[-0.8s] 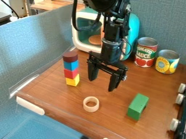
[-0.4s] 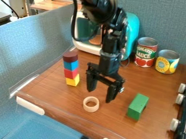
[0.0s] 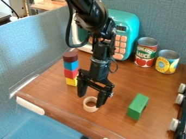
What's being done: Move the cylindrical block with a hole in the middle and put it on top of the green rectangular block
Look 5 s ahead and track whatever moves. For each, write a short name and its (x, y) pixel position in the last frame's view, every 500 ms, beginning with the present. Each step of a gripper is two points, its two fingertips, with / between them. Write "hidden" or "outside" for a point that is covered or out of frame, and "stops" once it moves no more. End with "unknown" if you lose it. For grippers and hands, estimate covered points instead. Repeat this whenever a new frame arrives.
wooden ring block: (91, 104) (95, 101) (100, 98) (112, 90) (133, 88) (139, 95) (140, 99) (137, 99) (137, 98) (138, 99) (139, 101)
black robot gripper: (81, 97)/(98, 107) (86, 95)/(103, 105) (91, 94)/(108, 102) (104, 87)/(121, 95) (124, 86)/(142, 95) (131, 92)/(148, 102) (132, 96)/(148, 106) (129, 96)/(145, 105) (129, 95)/(144, 104) (129, 96)/(145, 105) (131, 98)/(147, 107)

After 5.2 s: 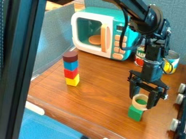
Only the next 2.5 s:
wooden ring block: (141, 102) (142, 103) (137, 102) stops
black robot gripper: (133, 99)/(149, 109) (133, 100)/(150, 109) (127, 102)/(146, 111) (129, 94)/(149, 104) (118, 75)/(138, 84) (92, 71)/(110, 78)

